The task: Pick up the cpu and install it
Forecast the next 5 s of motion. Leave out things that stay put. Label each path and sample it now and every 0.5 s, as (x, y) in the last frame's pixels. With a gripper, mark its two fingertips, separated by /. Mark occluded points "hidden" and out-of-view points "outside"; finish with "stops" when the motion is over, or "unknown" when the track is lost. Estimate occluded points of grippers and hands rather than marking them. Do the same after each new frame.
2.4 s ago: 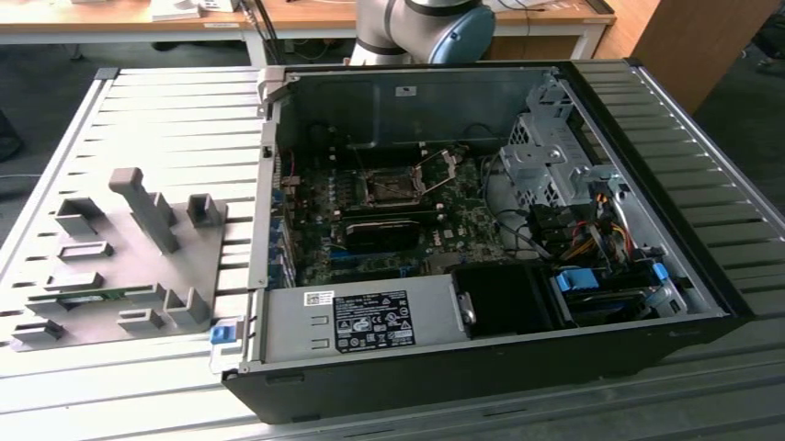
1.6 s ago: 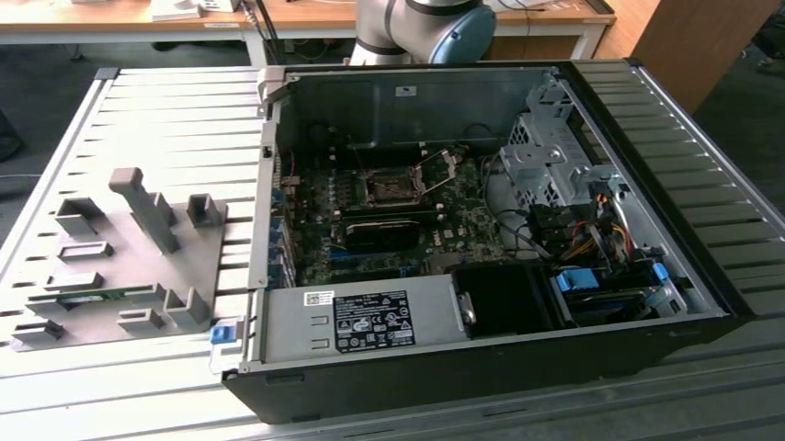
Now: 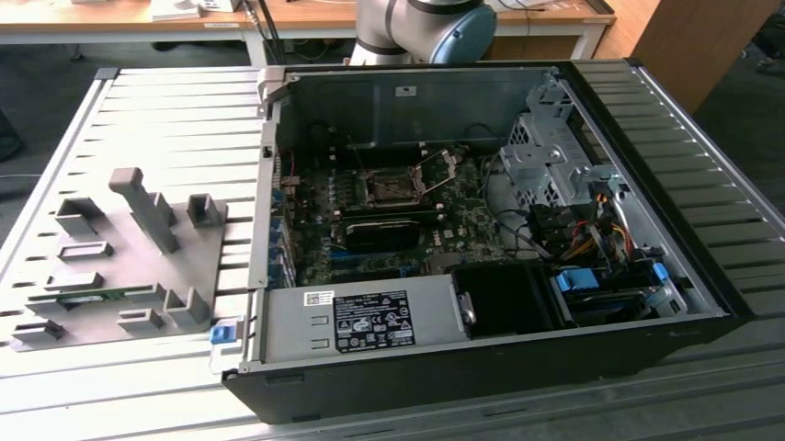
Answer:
gripper: outside outside (3, 102)/outside (8, 101)/outside (14, 100)/outside (20, 100)/outside (27, 99)/outside (33, 99)/outside (38, 98)/outside (44, 97)/outside (47, 97)/outside

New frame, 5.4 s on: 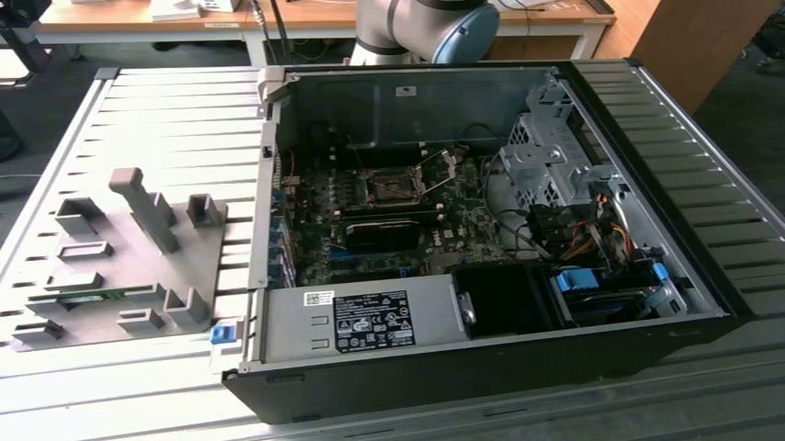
square silver CPU: (6, 66) (13, 67) (20, 67) (27, 67) (38, 68) (52, 70) (67, 71) (89, 76) (112, 80) (142, 83) (172, 86)
gripper: (49, 96)/outside (52, 96)/outside (57, 96)/outside (71, 96)/(14, 98) (86, 96)/(29, 98) (94, 96)/(38, 98) (108, 96)/(53, 99) (132, 99)/(77, 101) (147, 103)/(94, 106) (175, 106)/(124, 108) (203, 106)/(153, 108)

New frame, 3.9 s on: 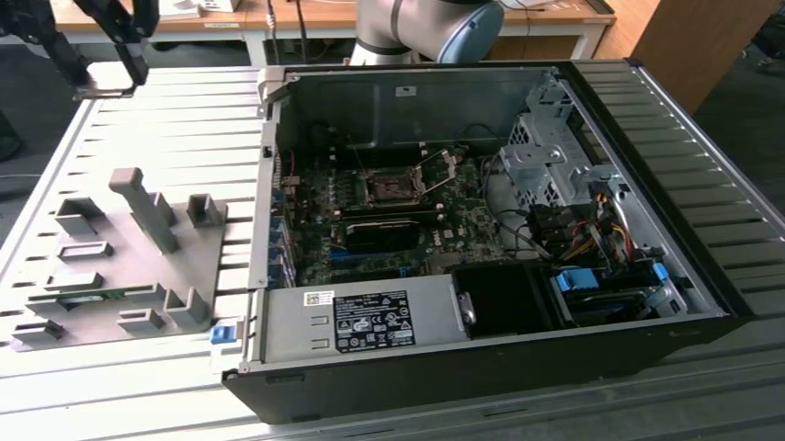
square silver CPU: (106, 80) (136, 82) (166, 85) (195, 89) (223, 93) (248, 93) (269, 91) (292, 89) (314, 88) (337, 89) (357, 89)
gripper: (143, 102)/(90, 104) (170, 106)/(119, 108) (197, 106)/(147, 108) (225, 108)/(176, 111) (251, 111)/(204, 113) (275, 110)/(228, 112) (294, 106)/(250, 109) (314, 104)/(271, 106) (336, 103)/(294, 105) (358, 103)/(317, 105) (377, 102)/(336, 104)

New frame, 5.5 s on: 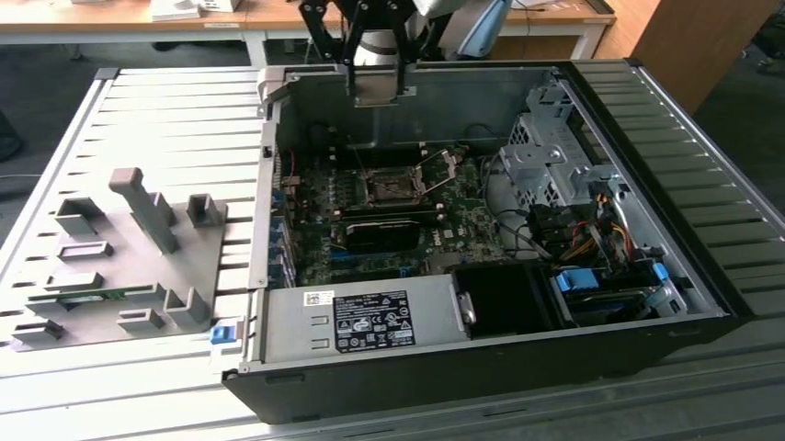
square silver CPU: (375, 89) (383, 89) (392, 89) stops
gripper: (394, 101)/(355, 103) (410, 100)/(371, 102) (413, 100)/(374, 102) (414, 100)/(374, 102) (414, 102)/(375, 102) (415, 103)/(375, 101) stops

